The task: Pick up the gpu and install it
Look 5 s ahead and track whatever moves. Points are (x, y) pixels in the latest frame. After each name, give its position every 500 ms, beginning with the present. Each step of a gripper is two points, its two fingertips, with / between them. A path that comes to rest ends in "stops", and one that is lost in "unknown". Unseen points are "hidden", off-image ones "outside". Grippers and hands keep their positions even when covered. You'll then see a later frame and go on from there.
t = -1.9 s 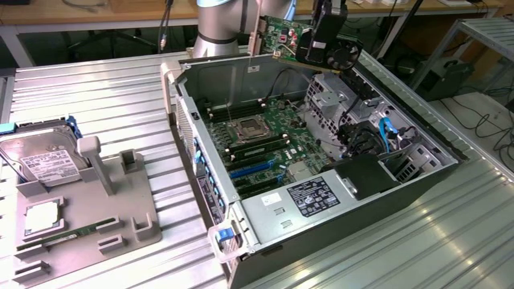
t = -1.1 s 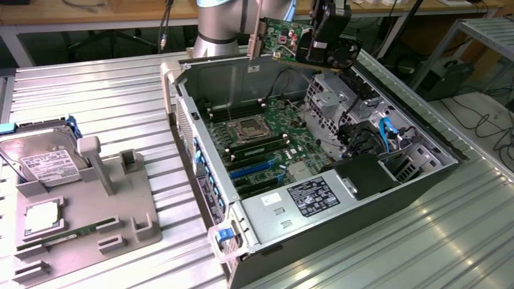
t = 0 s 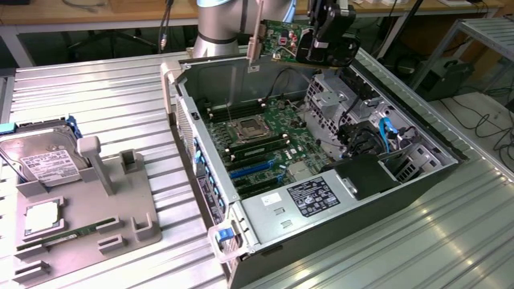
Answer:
green graphics card: (303, 43) (302, 43) (302, 43) (301, 44) (301, 44) (301, 45) (300, 45) (300, 46) (299, 46) (298, 50) (296, 61)
gripper: (312, 51)/(315, 58) (311, 51)/(315, 58) (311, 51)/(315, 58) (310, 51)/(315, 58) (310, 51)/(315, 57) (309, 51)/(315, 57) (309, 50)/(314, 57) (308, 50)/(314, 57) (308, 50)/(314, 57) (306, 54)/(313, 61) (302, 64)/(309, 71)

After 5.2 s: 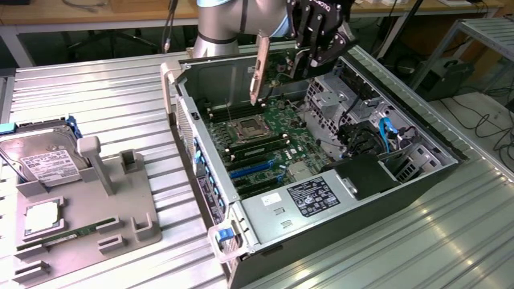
green graphics card: (296, 65) (294, 73) (293, 76) (292, 78) (291, 79) (290, 83) (288, 86) (287, 88) (287, 89) (286, 91) (284, 95)
gripper: (301, 68)/(308, 74) (299, 75)/(305, 81) (298, 77)/(305, 83) (298, 79)/(304, 85) (297, 80)/(304, 86) (296, 83)/(302, 90) (295, 86)/(301, 93) (295, 88)/(301, 94) (294, 89)/(300, 95) (294, 92)/(299, 98) (292, 95)/(298, 102)

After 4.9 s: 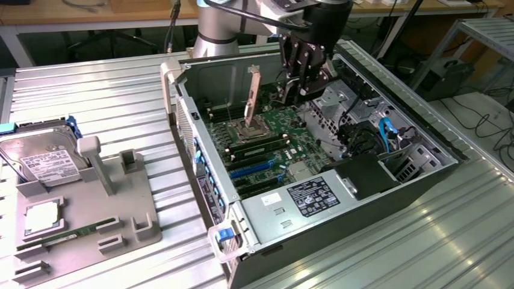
green graphics card: (284, 94) (283, 97) (281, 100) (279, 103) (276, 105) (275, 107) (274, 108) (274, 110) (273, 112) stops
gripper: (293, 94)/(299, 101) (292, 98)/(297, 104) (290, 101)/(296, 108) (290, 104)/(295, 111) (287, 106)/(292, 113) (285, 107)/(290, 114) (285, 109)/(289, 115) (283, 111)/(288, 118) (282, 113)/(287, 120) stops

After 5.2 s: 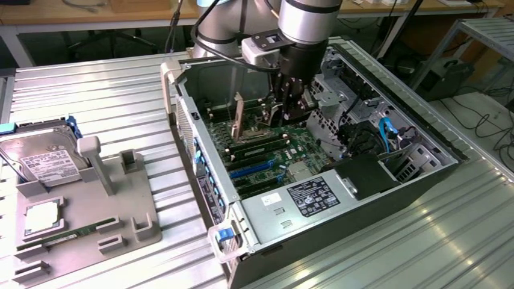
green graphics card: (271, 116) (271, 118) (270, 120) (269, 122) (268, 124) (265, 128) (262, 134) (259, 141) (256, 145) (254, 148) (253, 150)
gripper: (280, 117)/(284, 124) (279, 118)/(284, 125) (279, 120)/(283, 127) (278, 122)/(282, 128) (276, 123)/(281, 130) (278, 129)/(283, 136) (271, 134)/(275, 141) (270, 142)/(274, 149) (266, 145)/(270, 152) (265, 148)/(269, 155) (263, 149)/(267, 157)

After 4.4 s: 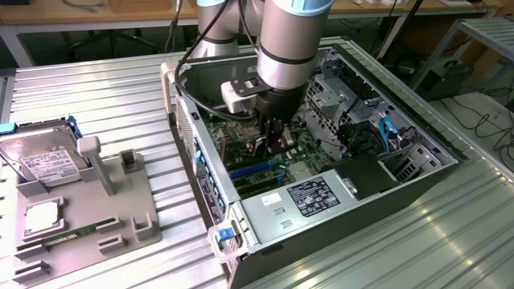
green graphics card: (255, 148) (253, 149) (252, 151) (251, 152) (250, 154) (249, 155) (248, 156) (247, 158) stops
gripper: (265, 148)/(269, 155) (263, 149)/(267, 156) (262, 152)/(266, 159) (261, 153)/(265, 160) (259, 155)/(263, 162) (258, 156)/(261, 163) (257, 157)/(261, 165) (256, 159)/(260, 166) stops

